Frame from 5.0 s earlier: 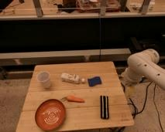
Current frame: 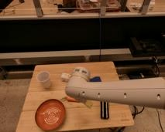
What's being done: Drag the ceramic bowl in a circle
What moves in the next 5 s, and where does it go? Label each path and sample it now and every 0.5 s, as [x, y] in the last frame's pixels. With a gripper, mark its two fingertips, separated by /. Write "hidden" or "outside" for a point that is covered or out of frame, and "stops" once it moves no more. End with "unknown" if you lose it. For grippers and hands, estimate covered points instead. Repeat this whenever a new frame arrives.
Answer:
robot's right gripper: [88, 105]/[71, 93] [81, 106]/[63, 96] [81, 106]/[64, 97] [80, 107]/[62, 97] [78, 107]/[61, 98] [78, 108]/[60, 99] [77, 108]/[60, 99] [76, 108]/[59, 100] [76, 109]/[59, 100] [75, 109]/[59, 100] [76, 110]/[60, 100]

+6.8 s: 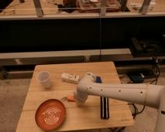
orange ceramic bowl: [51, 115] [51, 115] [51, 115] [51, 115] [51, 115] [51, 115] [51, 115] [51, 115] [50, 115] [47, 117] [49, 117]
robot's right gripper: [76, 103]/[74, 101] [79, 103]/[72, 97] [79, 99]/[62, 89] [71, 91]/[50, 89] [72, 93]/[52, 91] [61, 99]/[42, 105] [60, 103]/[42, 111] [63, 103]/[46, 112] [65, 108]/[51, 114] [60, 112]/[57, 113] [59, 111]/[58, 111]

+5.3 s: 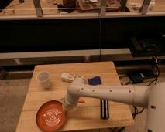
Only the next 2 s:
orange ceramic bowl: [52, 116] [63, 109] [63, 98] [55, 101] [46, 107]
orange carrot: [75, 99] hidden [71, 96] [72, 97] [72, 98]
robot's right gripper: [65, 112]/[64, 112] [76, 110]/[75, 110] [76, 98]/[75, 98] [65, 95]/[64, 95] [58, 105]/[57, 105]

